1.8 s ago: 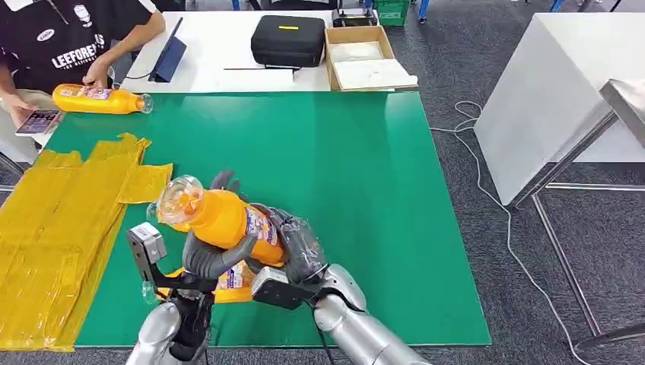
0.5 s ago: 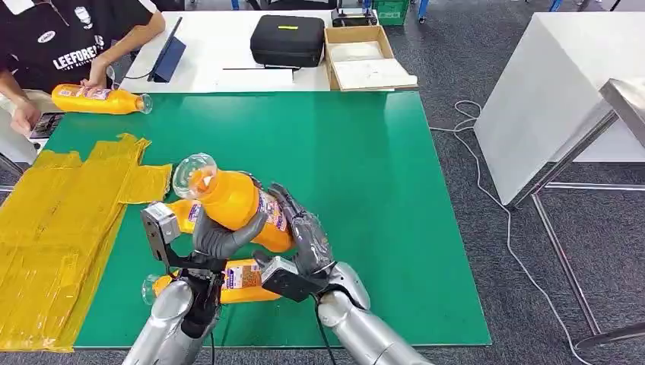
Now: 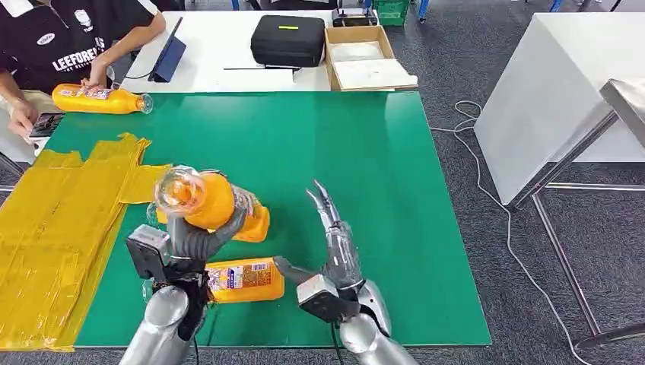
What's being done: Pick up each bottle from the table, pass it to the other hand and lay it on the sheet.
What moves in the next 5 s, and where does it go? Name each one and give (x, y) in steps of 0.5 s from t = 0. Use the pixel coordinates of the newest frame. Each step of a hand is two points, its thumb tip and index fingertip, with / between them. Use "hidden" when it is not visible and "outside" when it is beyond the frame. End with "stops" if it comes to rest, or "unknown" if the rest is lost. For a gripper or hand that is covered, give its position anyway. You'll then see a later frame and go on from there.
orange juice bottle: (209, 203) (169, 205) (119, 188) (90, 193) (67, 204) (75, 198) (87, 186) (91, 176) (92, 171) (102, 145) (110, 126)
left robot hand: (243, 209)/(213, 172) (182, 232)/(164, 175) (147, 213)/(143, 169) (127, 213)/(118, 173) (111, 217)/(92, 179) (108, 217)/(88, 171) (128, 216)/(100, 166) (185, 229)/(145, 176) (235, 257)/(201, 187) (233, 248)/(196, 173) (230, 233)/(189, 157)
right robot hand: (276, 260)/(308, 190) (313, 278)/(361, 211) (321, 285)/(369, 218) (326, 286)/(374, 221) (330, 286)/(378, 222) (328, 286)/(375, 221) (330, 279)/(375, 218) (340, 248)/(380, 194) (336, 205)/(363, 151) (313, 180)/(340, 127) (314, 155)/(358, 107)
human hand on the left: (35, 119)/(29, 134) (30, 121)/(21, 135) (30, 120)/(22, 135) (31, 120)/(25, 135) (32, 120)/(28, 134) (32, 119)/(26, 135) (28, 118)/(20, 135) (36, 124)/(26, 138) (60, 131)/(50, 140) (37, 122)/(33, 132) (19, 129)/(12, 140)

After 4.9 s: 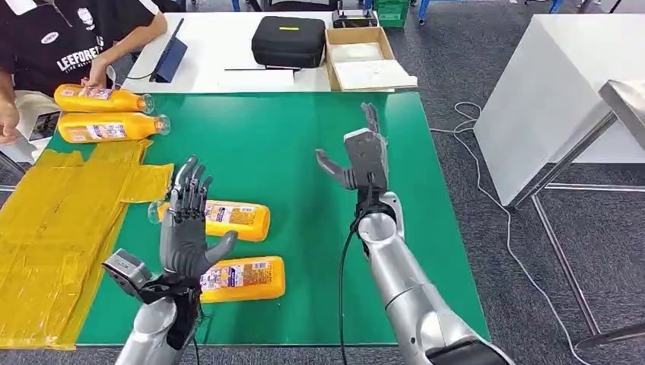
left robot hand: (233, 235)/(193, 158) (217, 224)/(169, 151) (200, 212)/(145, 143) (188, 207)/(128, 140) (183, 212)/(123, 143) (178, 216)/(118, 147) (168, 214)/(105, 150) (155, 205)/(85, 150) (154, 205)/(83, 151) (155, 205)/(85, 155) (158, 209)/(91, 158)
right robot hand: (319, 152)/(364, 105) (297, 168)/(335, 118) (275, 184)/(306, 131) (255, 195)/(279, 141) (236, 199)/(257, 144) (218, 203)/(235, 148) (198, 218)/(208, 162) (181, 249)/(180, 194) (185, 280)/(190, 230) (204, 285)/(216, 240) (221, 288)/(237, 245)
human hand on the left: (18, 129)/(10, 139) (23, 128)/(20, 142) (28, 127)/(29, 145) (34, 125)/(34, 146) (42, 121)/(31, 142) (49, 118)/(28, 138) (54, 115)/(27, 136) stops

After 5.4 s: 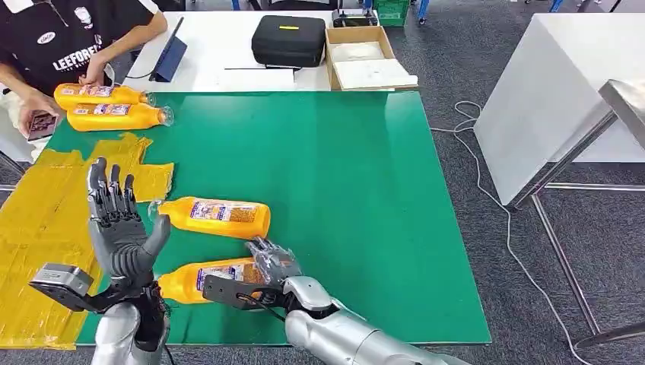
orange juice bottle: (219, 281) (217, 281) (216, 284) (215, 286) (217, 280) (236, 219) (293, 159) (316, 145) (252, 176) (195, 208) (174, 214)
left robot hand: (164, 217)/(101, 159) (170, 216)/(109, 158) (171, 213)/(110, 155) (172, 209)/(111, 152) (170, 211)/(108, 153) (163, 217)/(95, 160) (162, 216)/(94, 158) (216, 207)/(171, 143) (249, 213)/(216, 146) (237, 226)/(203, 161) (210, 226)/(186, 166)
right robot hand: (235, 286)/(247, 244) (240, 289)/(247, 248) (243, 295)/(248, 254) (246, 300)/(249, 260) (250, 298)/(252, 256) (265, 257)/(278, 209) (313, 218)/(334, 165) (330, 207)/(358, 154) (284, 229)/(304, 170) (249, 250)/(252, 186) (237, 251)/(231, 189)
human hand on the left: (54, 113)/(27, 135) (32, 114)/(26, 134) (35, 116)/(28, 135) (37, 118)/(29, 137) (40, 117)/(29, 136) (43, 116)/(29, 136) (38, 116)/(27, 136) (28, 118)/(22, 137) (25, 121)/(20, 139) (26, 121)/(21, 139) (15, 110)/(10, 125)

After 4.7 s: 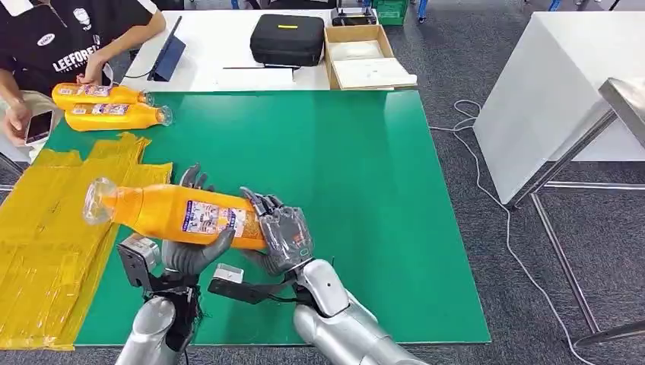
orange juice bottle: (184, 215) (166, 214) (166, 206) (168, 203) (170, 201) (165, 191) (144, 172) (106, 169) (65, 183) (48, 195) (48, 205)
left robot hand: (230, 231)/(195, 166) (198, 223)/(179, 166) (179, 208)/(178, 158) (180, 204)/(179, 167) (182, 200)/(180, 173) (180, 189)/(174, 163) (168, 170)/(144, 149) (149, 172)/(80, 161) (84, 201)/(57, 162) (58, 217)/(47, 168) (60, 225)/(45, 178)
right robot hand: (243, 252)/(242, 189) (234, 251)/(224, 190) (230, 247)/(220, 187) (231, 246)/(221, 185) (232, 245)/(222, 183) (234, 244)/(231, 180) (240, 245)/(258, 176) (265, 244)/(316, 174) (303, 268)/(366, 205) (335, 277)/(406, 219) (361, 276)/(440, 222)
human hand on the left: (26, 121)/(20, 139) (8, 103)/(3, 115) (21, 106)/(3, 117) (40, 111)/(13, 127) (55, 115)/(20, 135) (55, 116)/(22, 135) (55, 115)/(24, 135) (53, 114)/(22, 135) (45, 112)/(19, 132) (53, 98)/(35, 117) (71, 76)/(66, 92)

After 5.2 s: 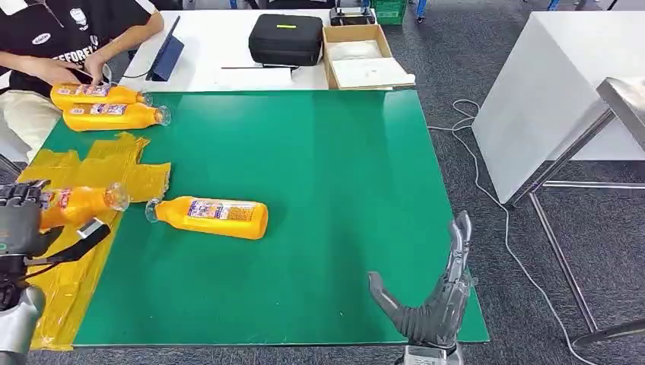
orange juice bottle: (48, 210) (74, 181) (100, 152) (116, 133) (111, 148) (98, 170) (111, 188) (164, 201) (81, 152) (88, 150) (88, 150)
orange juice bottle: (213, 219) (213, 219) (213, 219) (213, 219) (213, 219) (218, 219) (231, 221) (288, 237) stops
left robot hand: (61, 228)/(44, 182) (93, 224)/(63, 179) (126, 220)/(81, 176) (175, 233)/(136, 184) (186, 244)/(160, 189) (198, 235)/(173, 182) (208, 232)/(181, 180) (214, 231)/(186, 180) (219, 218)/(192, 170) (212, 226)/(187, 171) (185, 223)/(152, 183)
right robot hand: (372, 275)/(453, 224) (367, 274)/(443, 222) (363, 273)/(432, 221) (343, 273)/(384, 225) (324, 195)/(337, 138) (303, 163)/(312, 100) (300, 163)/(333, 99) (269, 181)/(294, 125) (252, 197)/(273, 152) (237, 211)/(252, 157) (254, 222)/(254, 163)
human hand on the left: (79, 68)/(78, 83) (70, 86)/(68, 106) (62, 104)/(58, 130) (76, 121)/(70, 140) (78, 130)/(73, 155) (70, 144)/(52, 170) (89, 160)/(68, 188) (143, 170)/(123, 200) (51, 132)/(39, 156) (24, 119)/(8, 138) (37, 129)/(29, 150)

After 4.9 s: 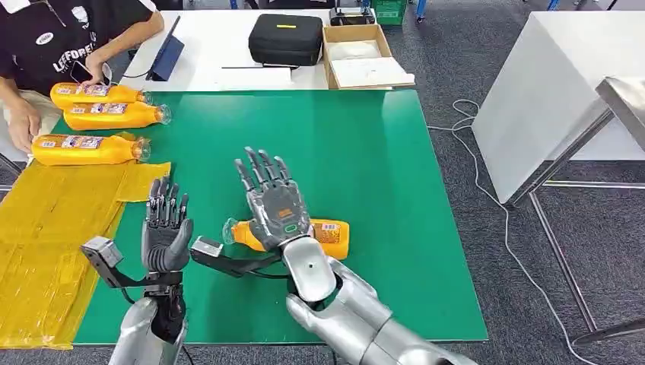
left robot hand: (190, 221)/(157, 180) (167, 233)/(130, 193) (167, 234)/(130, 193) (170, 233)/(132, 192) (172, 233)/(135, 192) (174, 231)/(137, 190) (177, 234)/(139, 193) (180, 239)/(144, 197) (190, 233)/(157, 192) (201, 227)/(170, 186) (207, 225)/(178, 184)
right robot hand: (242, 220)/(238, 161) (301, 229)/(317, 171) (308, 235)/(325, 179) (312, 242)/(328, 188) (314, 251)/(326, 201) (313, 254)/(324, 204) (309, 253)/(315, 207) (307, 248)/(308, 209) (318, 243)/(326, 203) (330, 237)/(344, 198) (334, 235)/(349, 195)

